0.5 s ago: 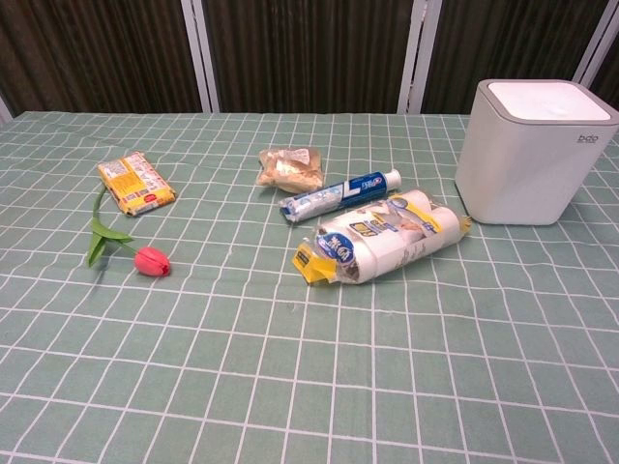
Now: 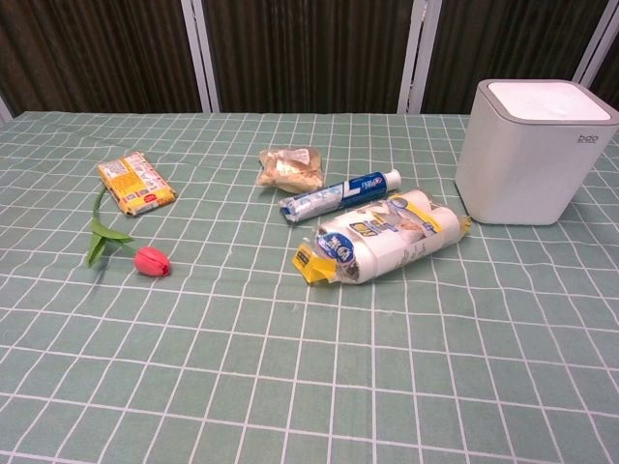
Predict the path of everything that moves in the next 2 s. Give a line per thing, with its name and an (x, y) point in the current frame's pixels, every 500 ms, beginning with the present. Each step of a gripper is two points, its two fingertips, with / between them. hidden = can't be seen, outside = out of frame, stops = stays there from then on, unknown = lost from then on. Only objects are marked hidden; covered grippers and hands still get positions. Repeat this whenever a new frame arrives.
white trash bin lid: (547, 101) (547, 101) (551, 94) (550, 73) (542, 59)
right gripper: outside (564, 112)/(602, 179) (568, 99)/(603, 171) (574, 75)/(607, 153) outside

